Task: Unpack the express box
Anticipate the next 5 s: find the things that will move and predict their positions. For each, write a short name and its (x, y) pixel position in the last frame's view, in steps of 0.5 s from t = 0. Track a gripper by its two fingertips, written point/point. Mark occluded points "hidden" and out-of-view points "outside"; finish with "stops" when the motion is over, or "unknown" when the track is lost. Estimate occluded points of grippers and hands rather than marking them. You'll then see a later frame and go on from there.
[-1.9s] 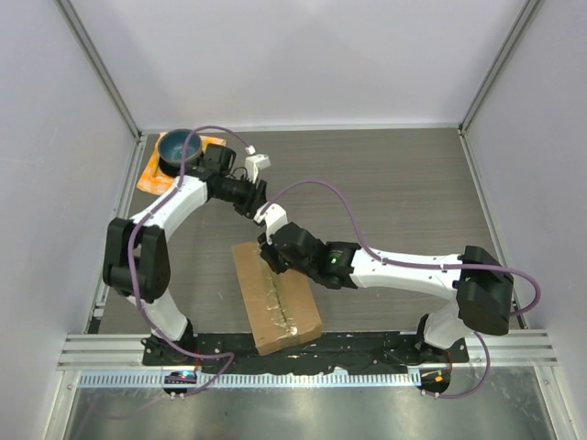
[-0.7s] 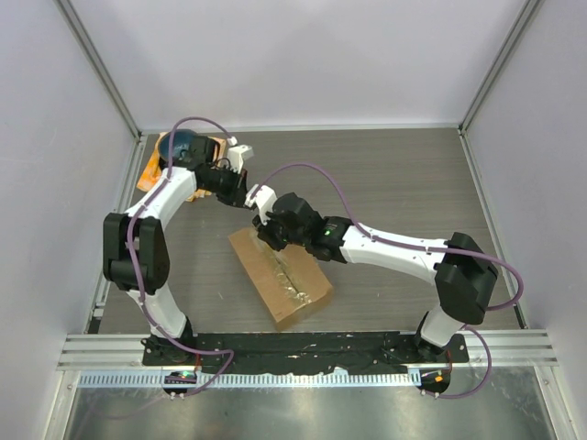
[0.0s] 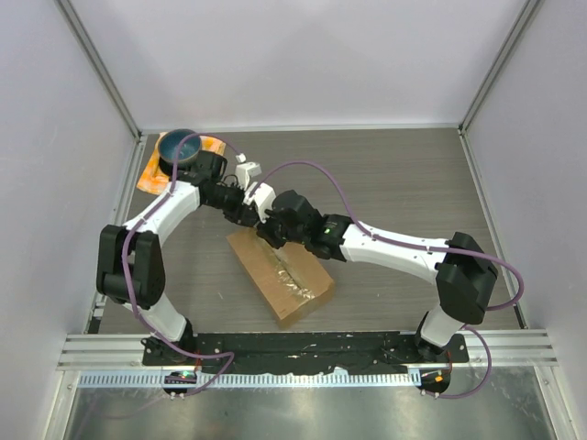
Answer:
yellow utility knife: (268, 239) (267, 236) (268, 234) (270, 240) (270, 240) (270, 240) (270, 240) (270, 241) (270, 243) (272, 250) (277, 260)
robot's left gripper: (259, 225)/(261, 226) (260, 226)/(261, 227) (259, 226)/(261, 227) (259, 226)/(260, 226) (259, 226)/(260, 226) (259, 226)/(260, 226) (259, 226)/(260, 227) (256, 230)/(258, 232) (254, 232)/(257, 234) (255, 234)/(256, 234) (258, 237)/(258, 237)
robot's right gripper: (259, 232)/(262, 229) (258, 226)/(261, 223) (259, 222)/(262, 219) (264, 234)/(267, 231) (264, 235)/(268, 232) (265, 234)/(268, 231) (265, 234)/(268, 231) (263, 236)/(267, 233) (263, 239)/(266, 236) (262, 243)/(266, 240) (268, 249)/(271, 245)

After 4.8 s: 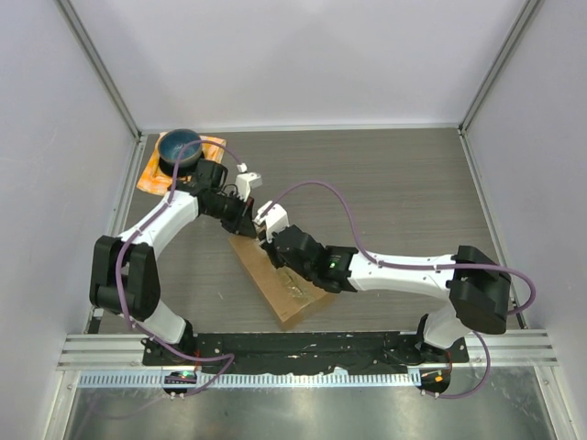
yellow utility knife: (274, 257) (284, 267) (290, 273) (300, 285) (306, 292) stops
robot's left gripper: (255, 234)/(256, 235) (259, 239)/(259, 239) (259, 238)/(259, 239) (259, 238)/(259, 238) (258, 238)/(259, 238) (258, 237)/(258, 237) (259, 239)/(260, 239) (252, 236)/(256, 239) (263, 249)/(267, 254) stops
robot's right gripper: (264, 246)/(268, 243) (278, 260)/(282, 257) (283, 266)/(287, 263) (294, 280)/(298, 277) (301, 291)/(305, 288) (306, 293)/(310, 290) (315, 292)/(319, 289) (307, 288)/(310, 285) (304, 288)/(307, 284) (302, 283)/(306, 280) (301, 280)/(305, 277)

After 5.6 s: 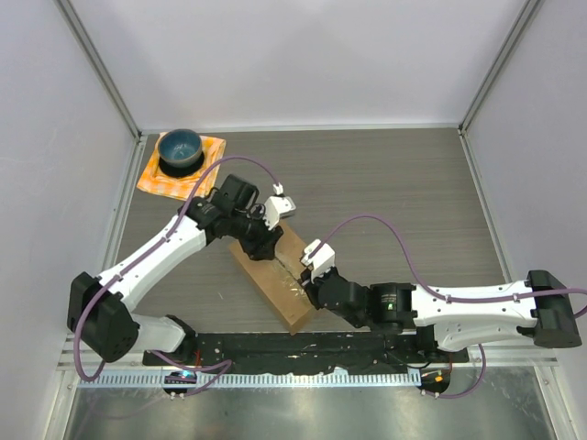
brown cardboard box: (283, 273) (283, 273) (282, 272) (277, 264) (273, 257) (274, 256) (274, 256) (275, 254) (277, 250) (275, 244) (274, 240)
yellow utility knife: (309, 290) (311, 291) (317, 293) (325, 298) (318, 283) (333, 270) (354, 249) (347, 233) (331, 218) (330, 227) (356, 220)
robot's left gripper: (269, 246)/(274, 257) (269, 253)/(273, 260) (270, 253)/(273, 258) (262, 241)/(267, 247) (263, 210)/(280, 232) (267, 223)/(271, 254) (279, 226)/(272, 259) (287, 233)/(278, 266) (294, 225)/(289, 258) (292, 228)/(290, 246) (284, 230)/(284, 233)
robot's right gripper: (301, 279)/(305, 276) (304, 282)/(308, 278) (312, 284)/(316, 281) (321, 295)/(325, 291) (309, 272)/(313, 269) (332, 252)/(337, 251) (358, 244)/(362, 245) (355, 213)/(358, 215) (334, 207)/(337, 209) (334, 218)/(337, 220) (363, 209)/(366, 211)

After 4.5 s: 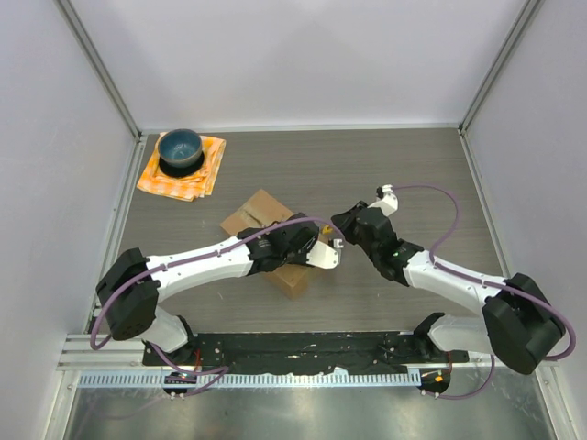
brown cardboard box: (275, 243) (274, 239) (276, 239) (276, 239) (274, 241) (280, 246) (284, 247) (285, 247) (284, 249) (277, 259) (270, 268)
yellow utility knife: (330, 228) (358, 219) (351, 220) (344, 221) (335, 230) (329, 249) (314, 290) (311, 297) (315, 289) (324, 281) (333, 273)
robot's left gripper: (292, 228)/(290, 245) (283, 229)/(283, 232) (270, 208)/(273, 241) (239, 193)/(257, 221) (235, 207)/(256, 227) (251, 202)/(270, 221) (261, 201)/(279, 218) (279, 193)/(296, 214) (262, 193)/(280, 212) (251, 214)/(267, 228) (236, 228)/(254, 246)
robot's right gripper: (335, 218)/(338, 220) (364, 211)/(367, 213) (356, 210)/(359, 212) (346, 209)/(348, 211) (340, 221)/(343, 223) (325, 244)/(329, 244) (288, 285)/(291, 281) (296, 302)/(297, 297) (311, 285)/(314, 280) (335, 281)/(339, 278) (332, 263)/(336, 262)

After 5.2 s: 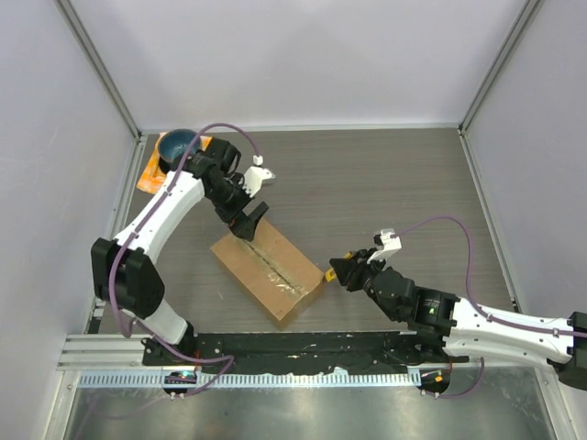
brown cardboard box: (268, 271) (266, 265) (267, 264) (267, 262) (266, 258) (262, 254) (260, 251) (260, 247) (254, 243) stops
yellow utility knife: (336, 270) (342, 242) (337, 237) (329, 228) (319, 218) (312, 216) (312, 216) (318, 217) (338, 220) (340, 233) (334, 229)
robot's left gripper: (237, 218)/(253, 239) (265, 226)/(270, 259) (273, 216)/(277, 250) (290, 235)/(289, 269) (292, 230)/(291, 264) (293, 220)/(292, 253) (292, 214)/(292, 241) (287, 225)/(287, 233) (278, 229)/(278, 229) stops
robot's right gripper: (332, 261)/(335, 261) (338, 229)/(342, 229) (338, 224)/(342, 224) (327, 217)/(330, 217) (312, 210)/(315, 210) (307, 208)/(310, 208) (307, 208)/(310, 208) (321, 203)/(324, 204) (343, 212)/(346, 213) (336, 222)/(338, 223) (329, 217)/(331, 219)

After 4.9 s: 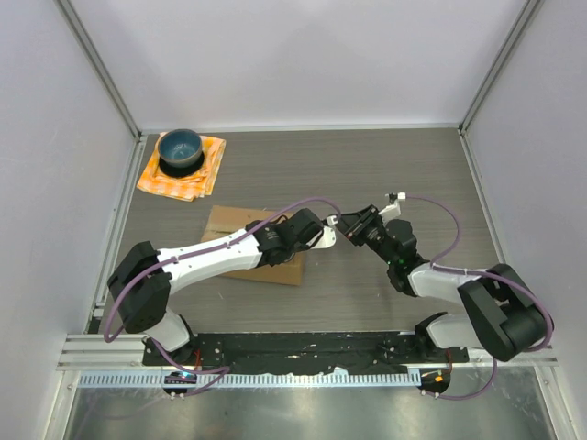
brown cardboard box: (251, 245) (251, 245) (250, 246) (249, 247) (249, 247) (248, 245) (245, 242) (244, 238) stops
yellow utility knife: (334, 229) (332, 229) (330, 229) (329, 230) (329, 230) (329, 233) (329, 238) (328, 242) (324, 248) (315, 255) (315, 251)
robot's left gripper: (278, 231)/(278, 231) (278, 231)/(278, 232) (276, 231)/(276, 232) (274, 230)/(274, 230) (274, 230)/(274, 230) (273, 229)/(273, 230) (273, 229)/(273, 229) (272, 228)/(273, 228) (272, 225)/(272, 226) (264, 217)/(264, 218) (268, 218)/(268, 218)
robot's right gripper: (330, 217)/(332, 219) (326, 215)/(327, 216) (322, 216)/(323, 218) (321, 216)/(322, 218) (321, 219)/(322, 221) (320, 221)/(321, 223) (319, 226)/(320, 228) (319, 231)/(319, 234) (318, 232)/(318, 234) (307, 245)/(307, 247) (323, 234)/(324, 236)

